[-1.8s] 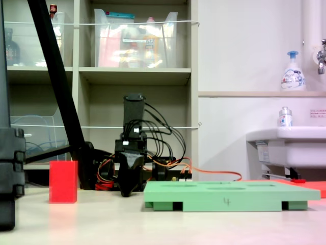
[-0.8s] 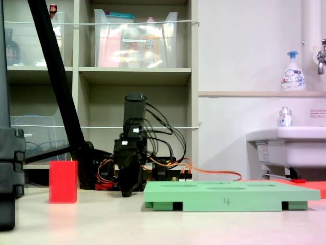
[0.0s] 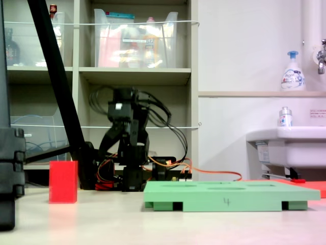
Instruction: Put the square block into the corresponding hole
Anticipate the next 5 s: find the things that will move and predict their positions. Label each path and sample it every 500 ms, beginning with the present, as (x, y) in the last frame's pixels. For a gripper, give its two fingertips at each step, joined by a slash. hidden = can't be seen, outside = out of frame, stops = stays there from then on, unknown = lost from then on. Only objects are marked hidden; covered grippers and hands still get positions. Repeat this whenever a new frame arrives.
red square block: (63, 182) (63, 182) (63, 182) (63, 182) (66, 182) (68, 181) (70, 172) (83, 161) (140, 154) (197, 148) (235, 146)
gripper: (120, 173)/(130, 171) (117, 141)/(130, 131) (104, 136)/(110, 131) (98, 149)/(96, 153) (97, 158)/(95, 168) (96, 173)/(94, 180) (95, 171)/(94, 177) (99, 156)/(101, 157) (139, 140)/(162, 138) (178, 146)/(203, 146) (212, 157)/(236, 156)

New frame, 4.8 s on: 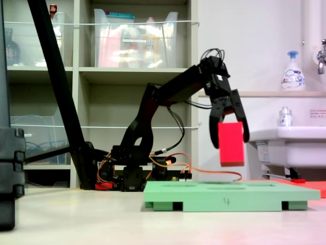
red square block: (231, 144) (240, 150) (249, 156) (257, 163) (258, 170) (260, 177) (261, 182) stops
gripper: (204, 149)/(228, 149) (214, 165)/(238, 165) (223, 169)/(247, 167) (227, 170)/(252, 168) (232, 175)/(256, 173) (231, 188)/(257, 187) (207, 164)/(260, 158) (161, 111)/(207, 86) (121, 127)/(137, 102) (129, 189)/(129, 161) (133, 213)/(132, 192)

